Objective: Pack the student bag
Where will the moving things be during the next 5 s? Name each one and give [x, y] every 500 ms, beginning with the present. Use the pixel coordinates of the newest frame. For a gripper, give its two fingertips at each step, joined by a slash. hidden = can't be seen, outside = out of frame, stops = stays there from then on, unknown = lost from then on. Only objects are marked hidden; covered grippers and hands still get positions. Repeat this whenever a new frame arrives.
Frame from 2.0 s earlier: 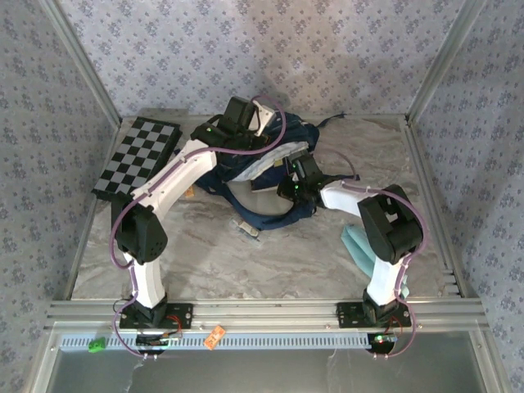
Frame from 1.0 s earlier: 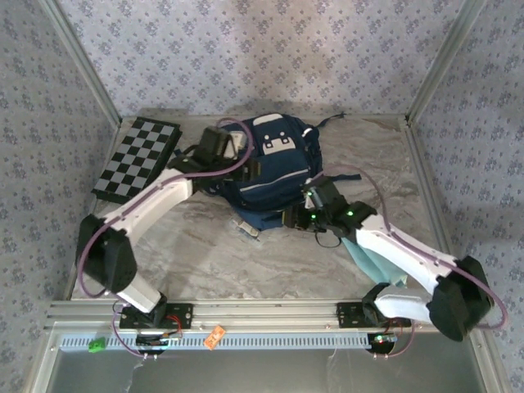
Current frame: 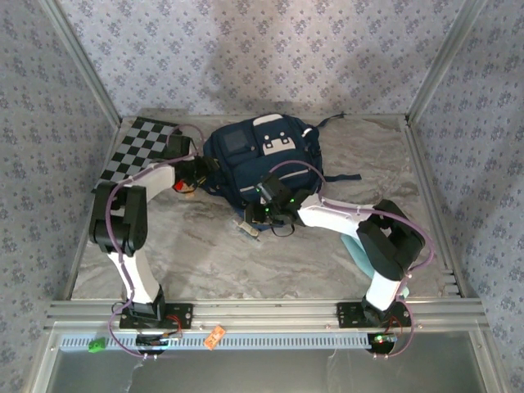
navy blue backpack: [264, 168] [264, 168] [273, 161] [283, 160] [288, 162] stops
robot's left gripper: [205, 177]/[215, 169] [214, 172]/[217, 169] [231, 173]/[231, 173] [252, 182]/[252, 181] [258, 184]/[258, 183] stops
robot's right gripper: [250, 216]/[257, 217] [251, 215]/[258, 216] [280, 201]/[289, 203] [296, 191]/[312, 192] [268, 212]/[278, 212] [274, 194]/[284, 197] [276, 192]/[282, 193] [280, 193]/[284, 194] stops

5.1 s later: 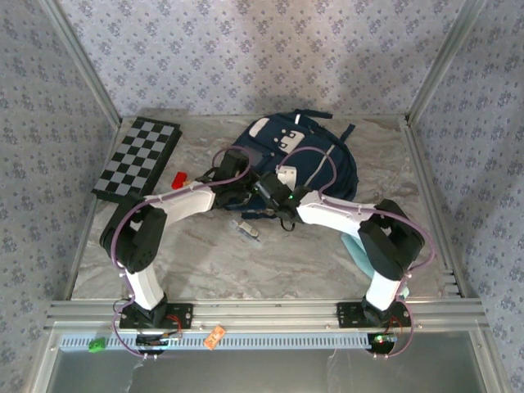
navy blue backpack: [291, 162] [280, 166] [282, 165] [282, 165] [282, 165] [278, 166] [277, 167] [282, 165] stops
robot's left gripper: [260, 184]/[260, 184] [243, 178]/[243, 177] [236, 166]/[240, 160] [250, 198]/[258, 185] [260, 204]/[264, 195] [252, 195]/[253, 194] [242, 183]/[242, 183] [237, 165]/[240, 162] [232, 191]/[242, 177] [248, 208]/[255, 196] [248, 201]/[248, 201]
robot's right gripper: [282, 195]/[282, 195] [289, 208]/[289, 208] [270, 213]/[270, 213] [274, 215]/[274, 215] [274, 215]/[274, 215] [284, 218]/[284, 218] [307, 215]/[307, 215] [270, 219]/[271, 219] [268, 216]/[268, 216] [268, 217]/[268, 217] [274, 216]/[274, 216]

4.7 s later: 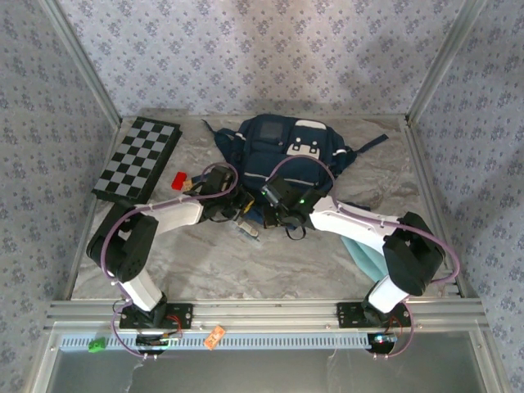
robot's left gripper: [251, 204]/[252, 202] [241, 194]/[241, 194] [228, 181]/[229, 180] [243, 203]/[251, 190] [253, 203]/[255, 200] [255, 199]/[255, 198] [255, 198]/[256, 198] [255, 197]/[255, 197] [247, 193]/[247, 193] [225, 179]/[226, 178] [222, 204]/[230, 189]
robot's right gripper: [270, 216]/[270, 216] [282, 216]/[282, 216] [275, 213]/[275, 212] [273, 217]/[273, 217] [272, 217]/[275, 217] [266, 220]/[277, 218] [267, 214]/[275, 213] [274, 211]/[274, 211] [285, 212]/[285, 212] [283, 211]/[283, 211] [272, 215]/[272, 215]

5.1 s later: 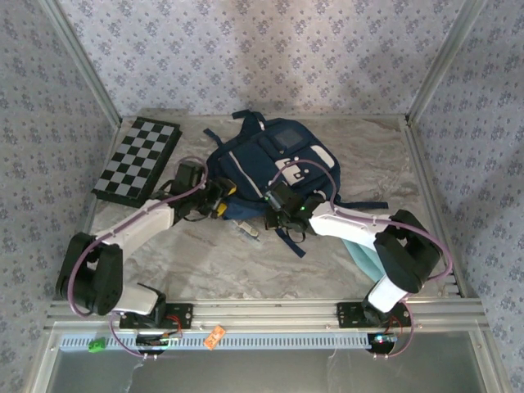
navy blue backpack: [273, 165] [271, 166] [270, 167] [268, 169] [267, 170] [267, 170] [269, 171] [277, 175] stops
robot's left gripper: [226, 205]/[234, 190] [232, 198]/[232, 198] [225, 196]/[225, 195] [228, 194]/[236, 186] [238, 201]/[247, 194] [236, 209]/[245, 202] [231, 207]/[242, 201] [229, 182]/[248, 177] [250, 200]/[276, 202] [258, 193]/[284, 197] [253, 190]/[271, 190]
robot's right gripper: [271, 215]/[272, 215] [275, 213]/[276, 213] [285, 214]/[289, 213] [280, 194]/[294, 196] [267, 183]/[278, 184] [270, 186]/[273, 186] [270, 179]/[271, 179] [275, 171]/[275, 171] [275, 169]/[275, 169] [274, 166]/[274, 166] [274, 164]/[275, 164]

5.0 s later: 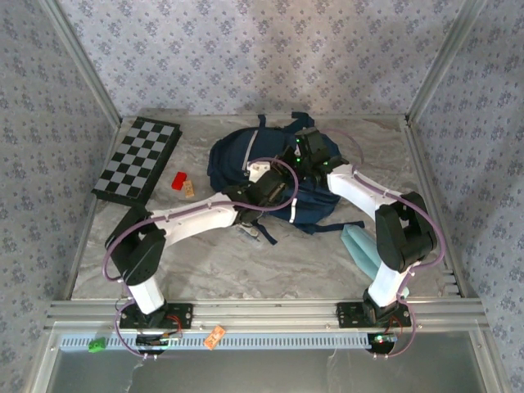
robot's left gripper: [253, 190]/[271, 191] [257, 188]/[272, 191] [252, 183]/[269, 188] [252, 184]/[269, 187] [260, 188]/[276, 190] [263, 192]/[275, 194] [269, 193]/[279, 195] [272, 191]/[275, 191] [266, 191]/[266, 191] [264, 188]/[269, 188] [266, 186]/[267, 186]

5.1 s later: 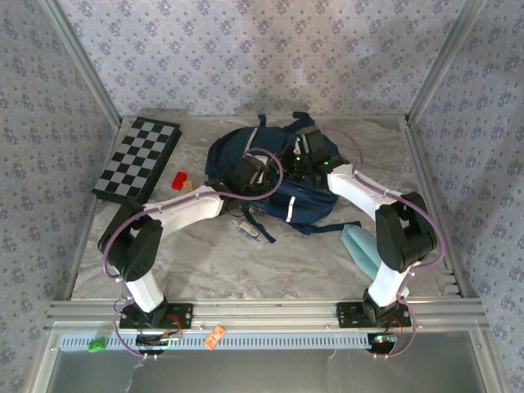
navy blue backpack: [275, 174] [272, 175] [274, 172] [268, 164] [267, 162] [267, 162] [267, 161] [267, 161] [271, 163] [270, 158] [269, 158]
robot's left gripper: [266, 187]/[266, 187] [244, 188]/[244, 188] [251, 191]/[251, 191] [268, 192]/[268, 192] [266, 192]/[266, 192] [260, 195]/[260, 195] [257, 196]/[262, 197] [258, 195]/[258, 195] [234, 193]/[234, 193] [252, 197]/[252, 197] [266, 195]/[266, 195]
robot's right gripper: [272, 162]/[273, 162] [270, 165]/[270, 166] [272, 161]/[272, 161] [274, 154]/[286, 160] [273, 177]/[284, 190] [277, 182]/[277, 182] [277, 181]/[277, 181] [278, 180]/[278, 180] [281, 178]/[281, 178] [290, 161]/[293, 164] [278, 171]/[289, 181]

